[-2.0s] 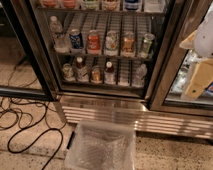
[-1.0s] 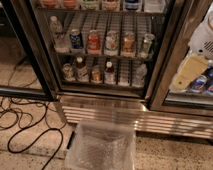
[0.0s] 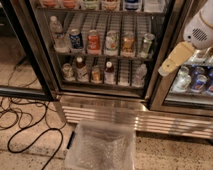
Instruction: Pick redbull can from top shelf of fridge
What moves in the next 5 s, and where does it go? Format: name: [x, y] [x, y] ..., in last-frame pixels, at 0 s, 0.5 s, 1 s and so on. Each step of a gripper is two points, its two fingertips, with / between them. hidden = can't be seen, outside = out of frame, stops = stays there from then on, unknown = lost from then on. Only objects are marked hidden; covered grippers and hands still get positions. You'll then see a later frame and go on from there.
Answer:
robot gripper: [162, 72]/[187, 37] [147, 67]/[174, 33] [135, 58]/[162, 28] [127, 53]/[155, 24] [119, 51]/[147, 24] [115, 47]/[142, 21] [114, 44]/[142, 19] [110, 33]/[137, 12] [108, 28]/[135, 8] [101, 20]/[128, 4] [93, 14]/[120, 2]

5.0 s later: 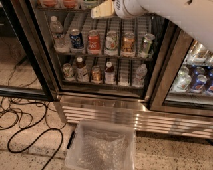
robot gripper: [93, 14]/[120, 2] [92, 13]/[120, 2] [88, 11]/[116, 1] [88, 7]/[115, 1] [89, 5]/[116, 1] [89, 4]/[116, 0] [88, 2]/[116, 0] outside outside outside outside

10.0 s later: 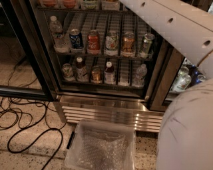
gold soda can: hidden hidden hidden hidden hidden hidden [109, 2] [108, 10] [104, 22] [98, 35] [92, 43]
robot gripper: outside outside outside outside outside outside outside [98, 7]/[116, 13] [94, 17]/[113, 23] [89, 29]/[108, 37] [82, 37]/[102, 46]

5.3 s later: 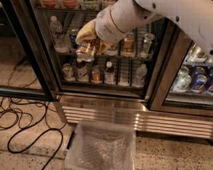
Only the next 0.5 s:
gold soda can: [88, 49] [76, 65]
robot gripper: [78, 41]/[98, 52] [66, 58]/[87, 68]

